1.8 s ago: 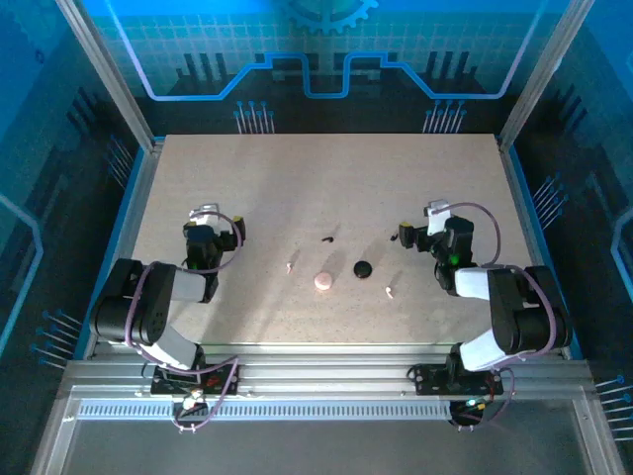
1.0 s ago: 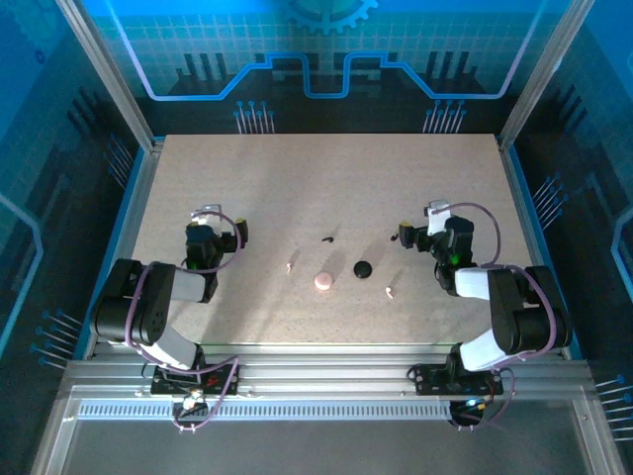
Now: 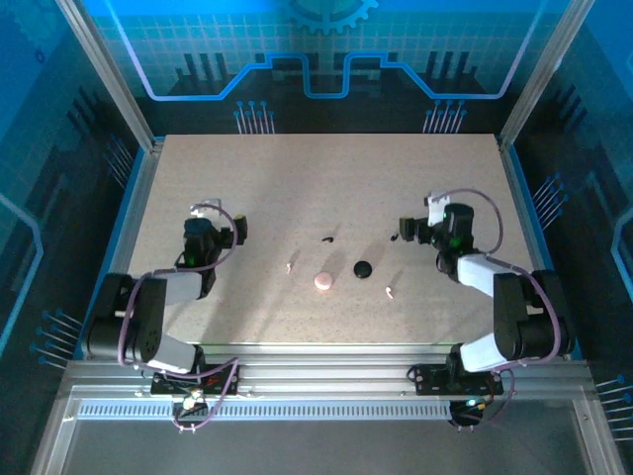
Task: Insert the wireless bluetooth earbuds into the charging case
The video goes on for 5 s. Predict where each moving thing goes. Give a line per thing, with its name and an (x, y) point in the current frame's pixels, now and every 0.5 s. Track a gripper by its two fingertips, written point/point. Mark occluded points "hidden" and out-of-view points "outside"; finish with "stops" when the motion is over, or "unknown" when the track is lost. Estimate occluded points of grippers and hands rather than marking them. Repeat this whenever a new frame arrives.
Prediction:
black round charging case: (363, 269) (363, 269) (363, 269) (363, 269) (363, 269) (363, 269) (364, 269) (367, 269) hidden hidden (301, 240)
robot's left gripper: (204, 218)/(238, 217) (219, 184)/(253, 183) (235, 223)/(265, 222) (236, 234)/(266, 232) (238, 237)/(268, 235) (239, 239)/(269, 236) (239, 239)/(269, 236) (239, 239)/(269, 236) (271, 241)/(290, 252) (289, 242)/(302, 261) (289, 237)/(302, 255)
robot's right gripper: (406, 218)/(438, 213) (390, 214)/(426, 215) (348, 247)/(374, 250) (340, 253)/(367, 256) (341, 252)/(368, 254) (351, 264)/(377, 266) (353, 269)/(376, 270) (358, 270)/(374, 271) (345, 243)/(359, 247) (312, 238)/(323, 242) (301, 234)/(311, 238)

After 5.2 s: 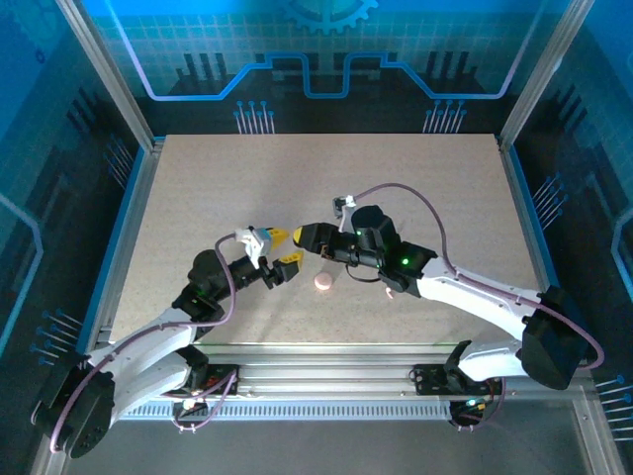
black round charging case: (301, 240) (296, 240) (295, 240) (303, 247) (311, 254) (317, 260) (322, 262) (319, 267) (312, 270) (306, 272) (306, 272)
robot's left gripper: (288, 234)/(302, 252) (290, 233)/(299, 244) (294, 240)/(298, 245) (306, 248)/(308, 253) (311, 256)/(312, 261) (312, 259)/(313, 264) (311, 252)/(313, 273) (306, 261)/(308, 283) (307, 265)/(309, 285) stops
robot's right gripper: (298, 234)/(308, 238) (292, 237)/(302, 240) (291, 235)/(308, 239) (334, 239)/(352, 221) (329, 269)/(331, 244) (323, 269)/(321, 253) (326, 264)/(326, 258) (327, 265)/(327, 261) (319, 268)/(318, 264) (314, 273)/(313, 268) (314, 270)/(313, 266)

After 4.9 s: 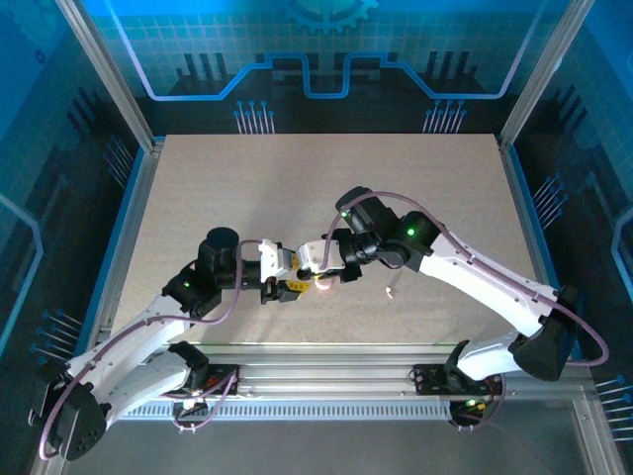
black round charging case: (306, 272) (306, 272) (306, 270) (307, 269) (308, 267) (306, 262) (298, 252) (282, 243) (259, 239) (253, 236) (252, 234)
robot's left gripper: (308, 267)/(310, 285) (309, 271)/(310, 282) (309, 272)/(310, 279) (308, 271)/(309, 278) (308, 269)/(309, 275) (309, 270)/(309, 277) (305, 263)/(307, 270) (283, 248)/(287, 252) (258, 241)/(263, 243) (252, 238)/(258, 240) (251, 236)/(256, 237)
robot's right gripper: (314, 271)/(313, 266) (315, 272)/(314, 267) (315, 278)/(309, 253) (316, 273)/(312, 249) (319, 268)/(315, 243) (319, 253)/(318, 228) (324, 254)/(326, 230) (322, 227)/(336, 218) (316, 225)/(334, 233) (326, 235)/(335, 247) (329, 234)/(335, 246)

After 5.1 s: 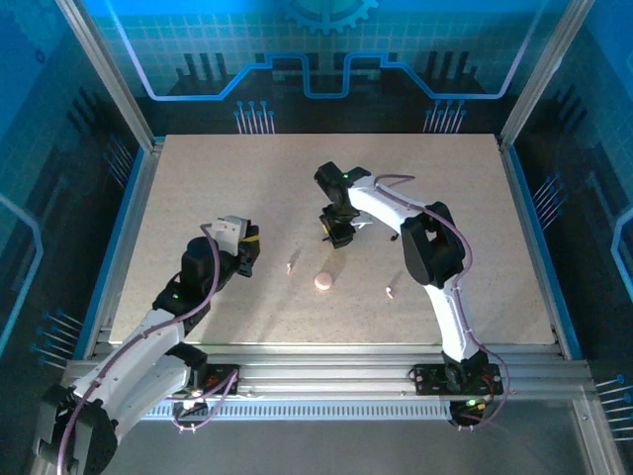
black round charging case: (251, 234) (249, 233) (251, 233) (252, 234) (281, 238) (307, 241) (317, 236) (321, 229) (320, 225) stops
black earbud 1: (327, 239) (326, 239) (330, 240) (333, 241) (350, 236) (360, 231) hidden hidden hidden hidden hidden
robot's left gripper: (250, 236)/(256, 237) (248, 235)/(254, 237) (248, 235)/(254, 236) (251, 235)/(257, 237) (283, 243)/(287, 246) (310, 248)/(313, 252) (319, 242)/(321, 246) (322, 234)/(325, 238) (323, 230)/(326, 235) stops
robot's right gripper: (329, 233)/(335, 245) (328, 233)/(332, 242) (329, 235)/(331, 240) (337, 238)/(339, 243) (353, 231)/(357, 237) (365, 221)/(370, 226) (350, 204)/(356, 207) (330, 209)/(336, 210) (325, 213)/(331, 214) stops

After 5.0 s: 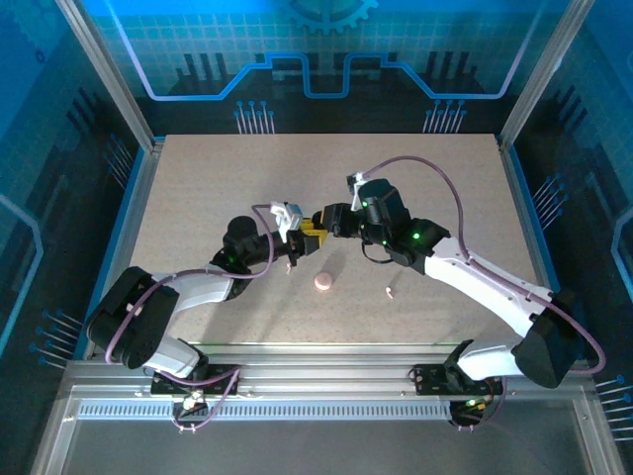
robot's right gripper: (325, 213)/(331, 214) (323, 215)/(329, 215) (319, 217)/(330, 217) (322, 214)/(337, 213) (330, 227)/(344, 228) (323, 230)/(335, 233) (322, 226)/(333, 228) (321, 225)/(331, 228) (319, 222)/(329, 225) (324, 223)/(335, 226) (324, 223)/(334, 226)

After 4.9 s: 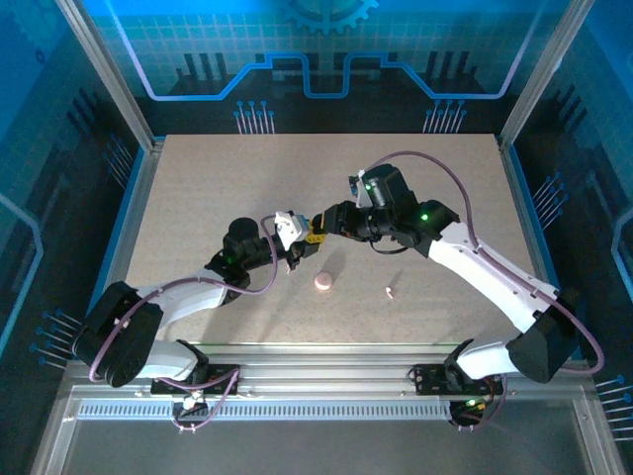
robot's left gripper: (322, 229)/(325, 235) (322, 230)/(325, 236) (322, 230)/(325, 236) (321, 230)/(324, 236) (317, 236)/(320, 242) (316, 236)/(320, 242) (316, 237)/(319, 243) (315, 238)/(319, 244) stops
robot's right gripper: (325, 223)/(335, 226) (322, 224)/(332, 227) (317, 222)/(326, 225) (316, 222)/(324, 225) (353, 216)/(363, 219) (384, 220)/(397, 218) (378, 217)/(382, 206) (392, 229)/(390, 215) (395, 236)/(392, 222) (396, 242)/(393, 230) (397, 246)/(394, 234)

